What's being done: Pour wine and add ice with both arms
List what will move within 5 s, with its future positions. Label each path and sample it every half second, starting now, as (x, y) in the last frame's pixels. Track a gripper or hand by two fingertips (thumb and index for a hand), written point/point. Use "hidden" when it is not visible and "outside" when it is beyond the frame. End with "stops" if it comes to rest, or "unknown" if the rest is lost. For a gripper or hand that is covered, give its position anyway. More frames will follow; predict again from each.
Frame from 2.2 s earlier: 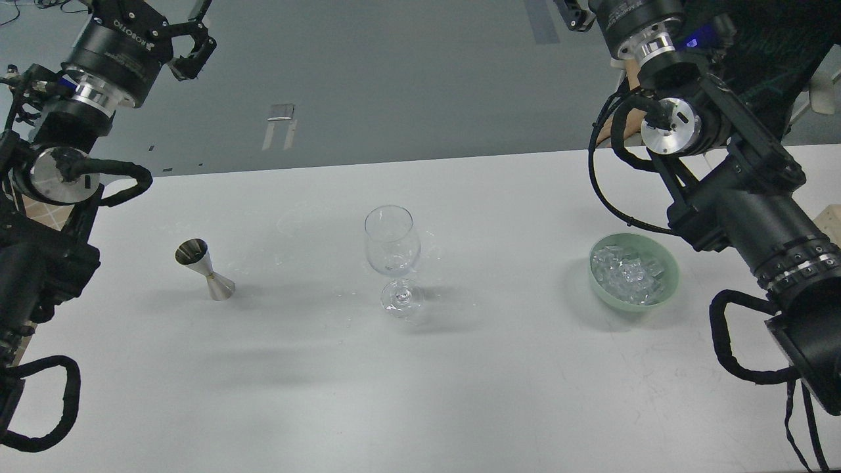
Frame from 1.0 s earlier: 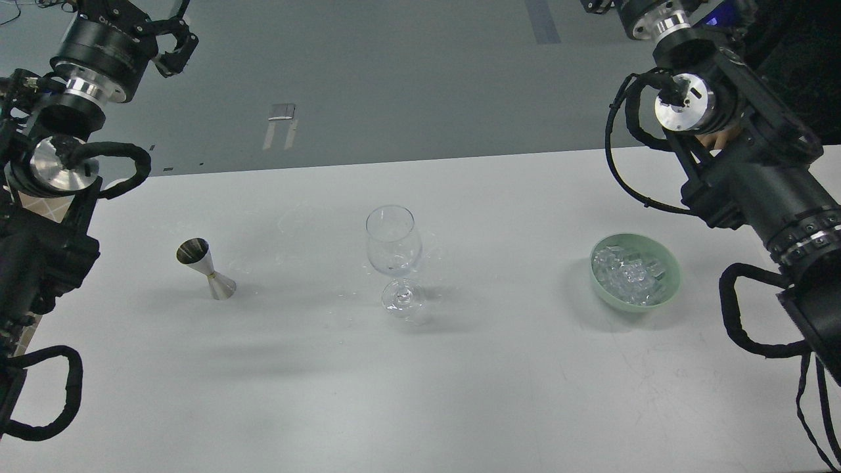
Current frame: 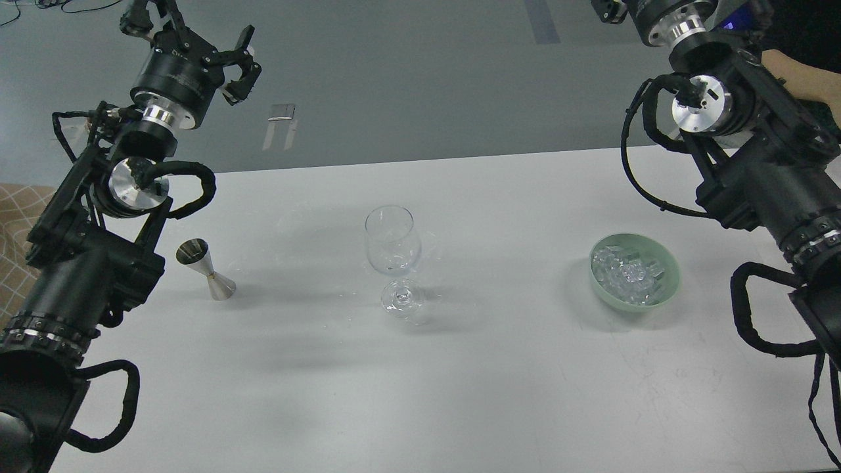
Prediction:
robot's left gripper: outside/(250, 25) outside/(273, 38) outside/(245, 17) outside/(154, 25) outside/(63, 177) (72, 306)/(147, 325) (160, 297)/(220, 312) (171, 271)/(227, 284) (183, 258)/(236, 269) (202, 252)/(227, 258) (214, 256)/(214, 256)
robot's right gripper: outside outside outside outside outside outside/(565, 11) outside/(570, 13) outside/(576, 13) outside/(576, 16) stops

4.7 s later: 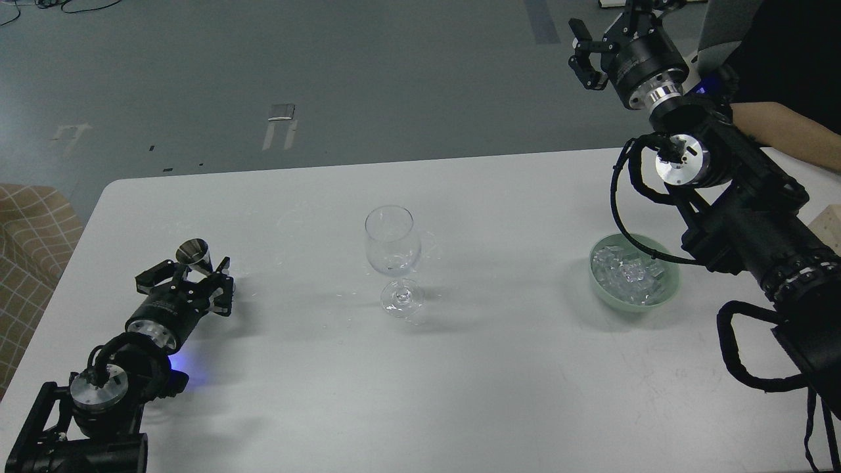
metal jigger: (205, 269) (208, 255) (203, 220) (215, 190) (243, 188) (273, 194) (296, 194) (316, 193) (325, 194) (332, 196) (340, 199)
robot's left gripper: (204, 252)/(219, 256) (214, 254)/(214, 254) (203, 211)/(203, 211) (212, 170)/(212, 170) (257, 181)/(257, 181) (288, 181)/(288, 181) (315, 179)/(315, 179) (328, 177)/(328, 177) (339, 183)/(339, 183) (335, 186)/(335, 186) (343, 185)/(343, 185)

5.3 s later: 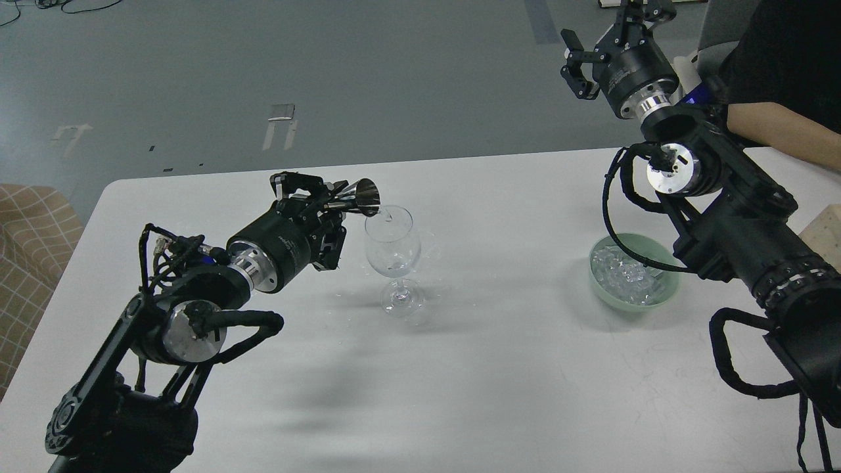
metal jigger: (343, 201) (343, 202) (344, 202) (335, 193) (307, 167) (230, 147) (178, 223) (199, 259) (212, 283) stops
robot's left gripper: (346, 188)/(346, 188) (344, 187)/(344, 187) (346, 184)/(346, 184) (335, 171)/(335, 171) (331, 157)/(331, 157) (208, 120)/(208, 120) (190, 223)/(198, 225) (203, 251)/(223, 256) (203, 256)/(230, 262) (192, 253)/(240, 265) (179, 260)/(235, 274)

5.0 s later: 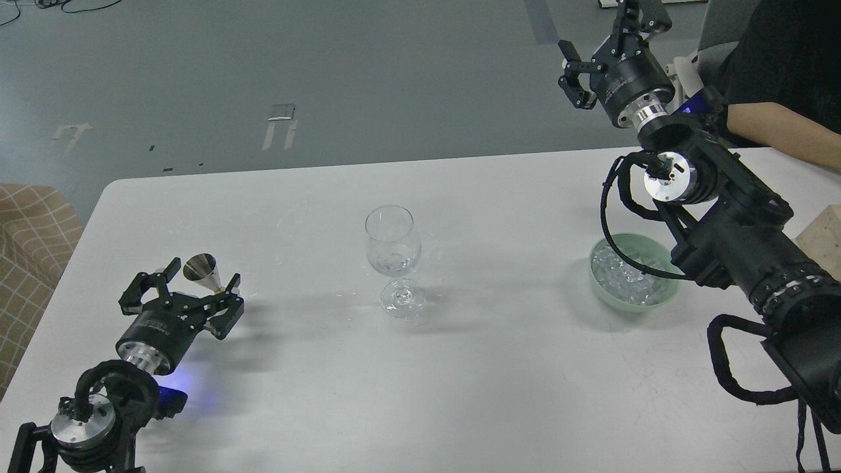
clear ice cube: (622, 271) (622, 271) (622, 271) (622, 271) (622, 271) (622, 271) (622, 271) (622, 271) (622, 271) (622, 271) (622, 224)
robot's left gripper: (178, 260)/(234, 274) (140, 288)/(199, 303) (14, 251)/(89, 277) outside/(47, 140) (106, 22)/(164, 83) (147, 33)/(199, 92) (158, 38)/(208, 97) stops
robot's right gripper: outside/(566, 41) outside/(567, 41) outside/(581, 37) (613, 17)/(611, 69) (648, 174)/(684, 175) (647, 265)/(688, 245) (628, 270)/(650, 259) (619, 273)/(641, 263) (614, 272)/(635, 263) (615, 275)/(626, 270) (617, 255)/(622, 253)

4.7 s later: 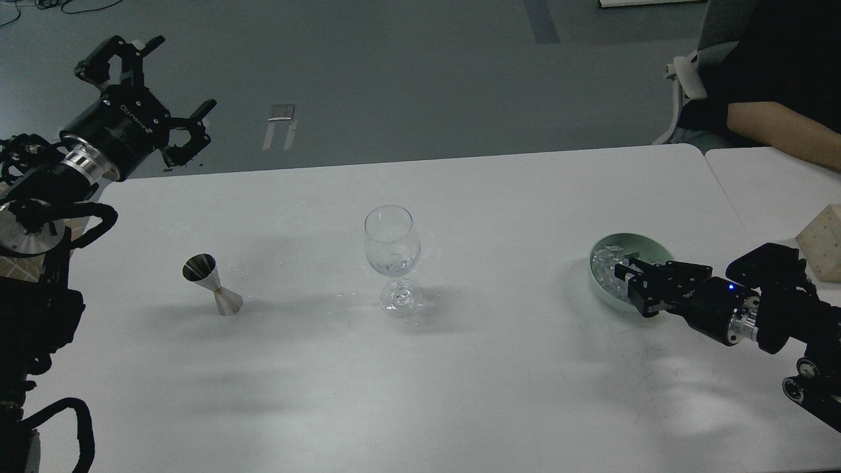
clear ice cube: (623, 269) (622, 204) (516, 172) (402, 165) (374, 192) (372, 203) (384, 239) (392, 264) stops
human hand: outside outside outside outside outside outside (838, 142)/(825, 156) (761, 145)/(742, 157) (692, 142)/(675, 149) (650, 123)/(634, 125) (608, 104)/(590, 105)
robot's left gripper: (157, 37)/(208, 96) (156, 37)/(207, 96) (156, 36)/(207, 96) (158, 36)/(209, 96) (158, 36)/(209, 95) (158, 36)/(209, 95) (158, 35)/(209, 94) (156, 33)/(207, 93) (159, 35)/(210, 93) outside/(183, 28) outside/(224, 45)
robot's right gripper: (618, 274)/(626, 270) (616, 215)/(621, 213) (502, 136)/(507, 132) (383, 175)/(387, 169) (357, 209)/(362, 199) (359, 220)/(367, 205) (361, 227)/(376, 200) (359, 177)/(392, 131) outside outside outside

